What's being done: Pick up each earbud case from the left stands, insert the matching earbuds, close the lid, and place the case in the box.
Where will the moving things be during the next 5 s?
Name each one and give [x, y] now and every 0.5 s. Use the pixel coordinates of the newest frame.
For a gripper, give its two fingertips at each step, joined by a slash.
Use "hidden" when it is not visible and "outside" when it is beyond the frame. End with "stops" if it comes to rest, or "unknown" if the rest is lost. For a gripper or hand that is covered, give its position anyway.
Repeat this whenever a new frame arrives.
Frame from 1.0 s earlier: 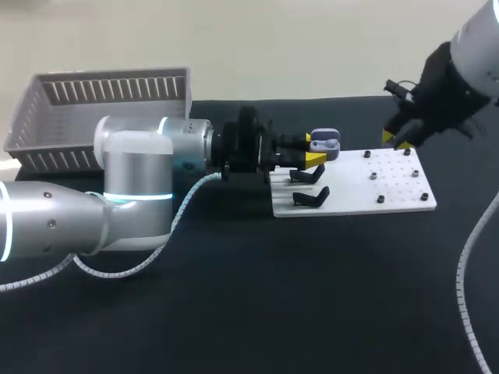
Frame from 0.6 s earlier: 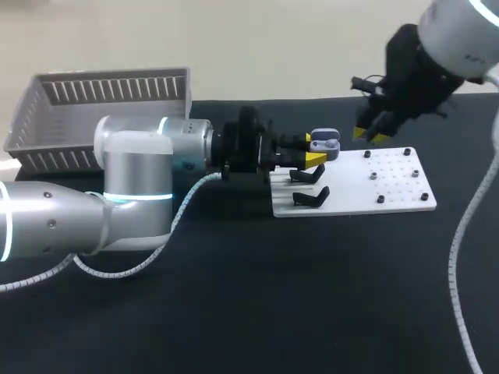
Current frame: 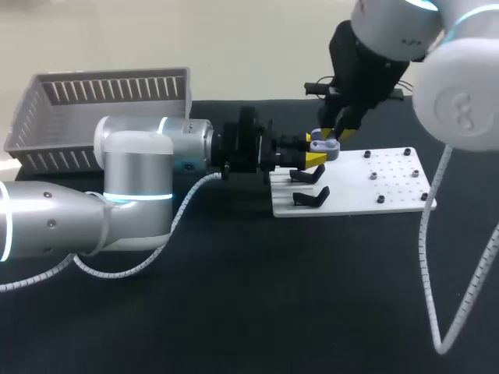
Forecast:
lavender earbud: [331, 139] [324, 138] [321, 138] stops
robot's right gripper: [327, 136]/[337, 136] [319, 136]/[328, 135] [316, 137]/[325, 136] [318, 138]/[328, 138] [317, 138]/[326, 138] [318, 137]/[327, 137] [317, 135]/[327, 135] [316, 136]/[326, 136] [315, 139]/[325, 138] stops

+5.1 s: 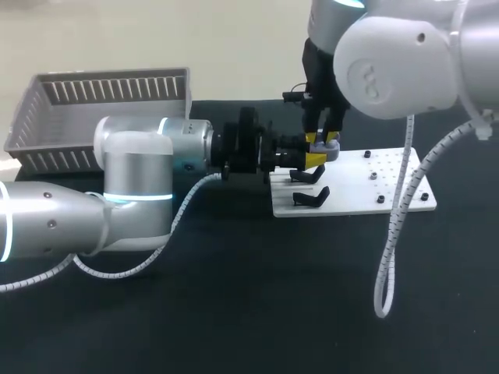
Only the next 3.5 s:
lavender earbud case: [325, 146] [325, 146] [325, 146] [325, 146] [325, 148] [325, 149] [313, 139] [293, 123]
robot's left gripper: [325, 147]/[325, 158] [325, 147]/[326, 158] [325, 147]/[326, 158] [325, 147]/[325, 158] [325, 147]/[326, 158] [325, 147]/[325, 158] [325, 147]/[325, 158] [298, 121]/[299, 134]
robot's right gripper: [315, 141]/[325, 140] [312, 142]/[325, 141] [301, 113]/[350, 119] [330, 116]/[378, 130] [331, 133]/[379, 146] [326, 111]/[375, 125] [330, 105]/[381, 113] [350, 113]/[400, 124]

